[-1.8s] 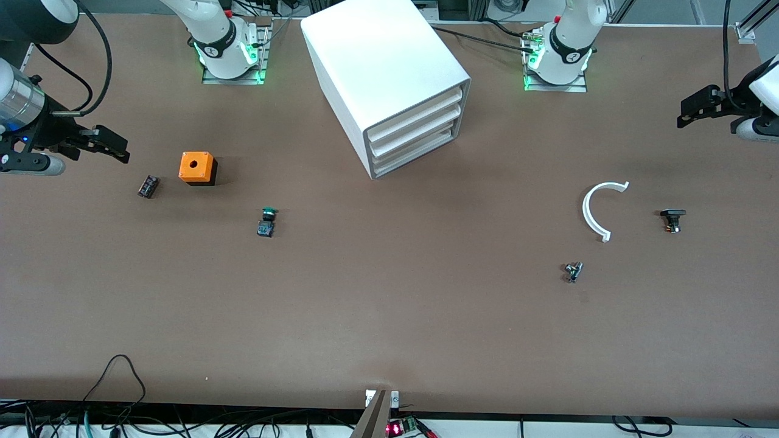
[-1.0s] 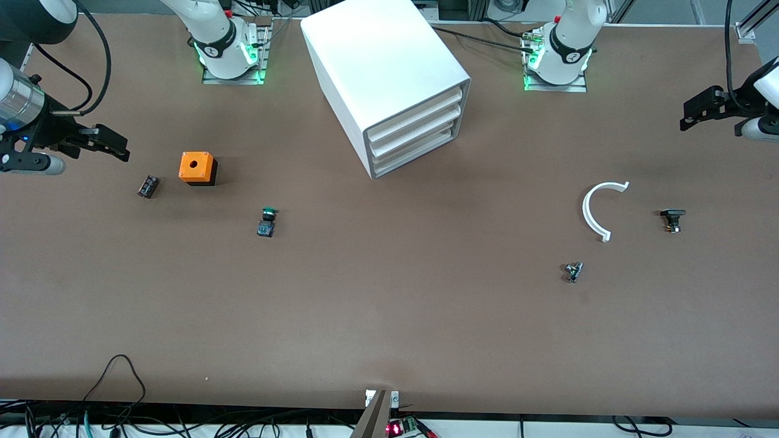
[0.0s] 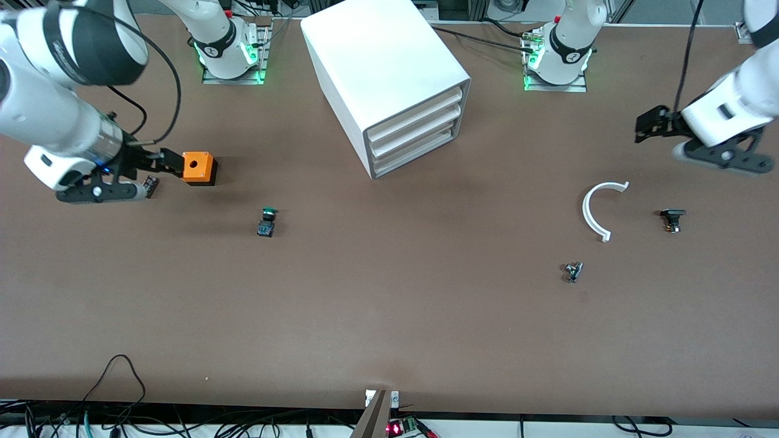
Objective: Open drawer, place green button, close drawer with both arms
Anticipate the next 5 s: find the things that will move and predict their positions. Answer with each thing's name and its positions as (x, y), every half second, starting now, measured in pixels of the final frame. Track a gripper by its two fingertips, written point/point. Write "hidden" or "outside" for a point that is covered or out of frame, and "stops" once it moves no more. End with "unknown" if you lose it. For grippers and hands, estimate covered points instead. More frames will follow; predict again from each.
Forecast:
green button: (267, 221) (267, 221) (267, 221) (267, 221) (267, 221) (267, 221) (267, 221) (267, 221) (271, 225) (288, 239) (335, 219)
white drawer: (398, 123) (398, 123) (398, 123) (398, 123) (398, 123) (411, 138) (427, 159) (431, 165) stops
robot's left gripper: (636, 139)/(683, 149) (555, 159)/(584, 169) (482, 159)/(500, 167) (426, 144)/(442, 152) (409, 136)/(422, 142) (416, 146)/(422, 148) (451, 186)/(455, 188) (523, 208)/(544, 220) (634, 171)/(674, 186) (679, 158)/(729, 161) (684, 159)/(736, 160)
robot's right gripper: (137, 177)/(180, 175) (170, 205)/(211, 201) (201, 225)/(238, 225) (232, 225)/(265, 229) (244, 224)/(276, 228) (250, 220)/(281, 222) (256, 218)/(281, 220) (261, 221)/(274, 221) (261, 233)/(272, 232) (276, 239)/(289, 237) (323, 224)/(335, 216)

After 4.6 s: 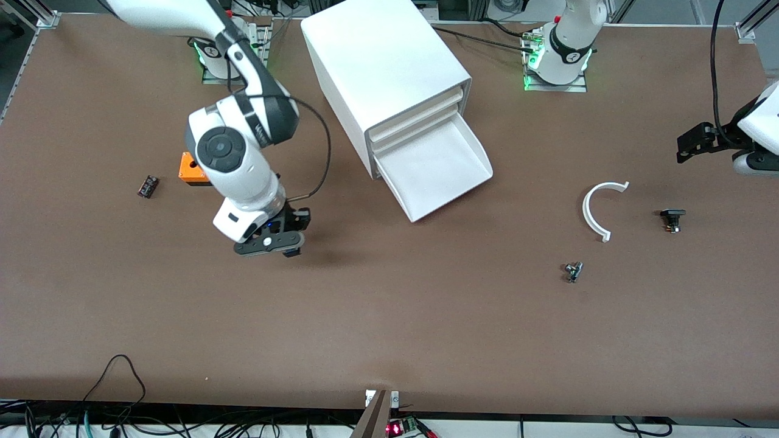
green button: (291, 241) (342, 215) (394, 189) (417, 176) (423, 171) (429, 166) (430, 162) (430, 161) (430, 161) hidden hidden
white drawer: (431, 165) (431, 165) (431, 165) (431, 165) (431, 165) (431, 165) (431, 165) (431, 165) (431, 165) (424, 157) (416, 147)
robot's left gripper: (680, 158)/(732, 161) (684, 159)/(736, 160) (682, 159)/(733, 161) (679, 159)/(731, 161) (679, 159)/(731, 161) (679, 159)/(731, 161) (673, 163)/(723, 163) (588, 206)/(625, 199) (512, 227)/(541, 216) (474, 217)/(502, 207) (459, 201)/(488, 194)
robot's right gripper: (282, 237)/(296, 234) (332, 220)/(344, 211) (392, 195)/(397, 182) (414, 185)/(413, 173) (428, 169)/(425, 158) (425, 174)/(422, 161) (429, 182)/(425, 151) (361, 211)/(381, 174) (240, 225)/(282, 211) (171, 216)/(215, 222) (78, 194)/(124, 206)

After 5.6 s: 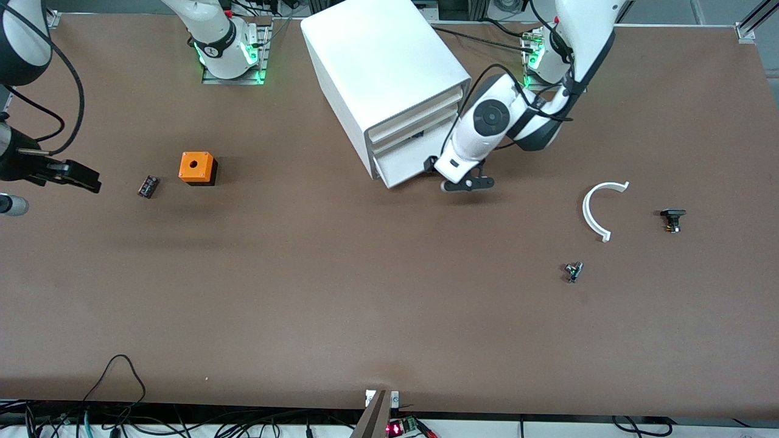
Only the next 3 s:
robot's left gripper: (431, 170)/(461, 168) (424, 157)/(454, 157) (495, 200)/(528, 190) (598, 161)/(641, 152) (653, 154)/(699, 142) (662, 149)/(713, 143) (655, 144)/(707, 139)
robot's right gripper: (47, 181)/(96, 188) (48, 180)/(97, 186) (53, 162)/(100, 168) stops

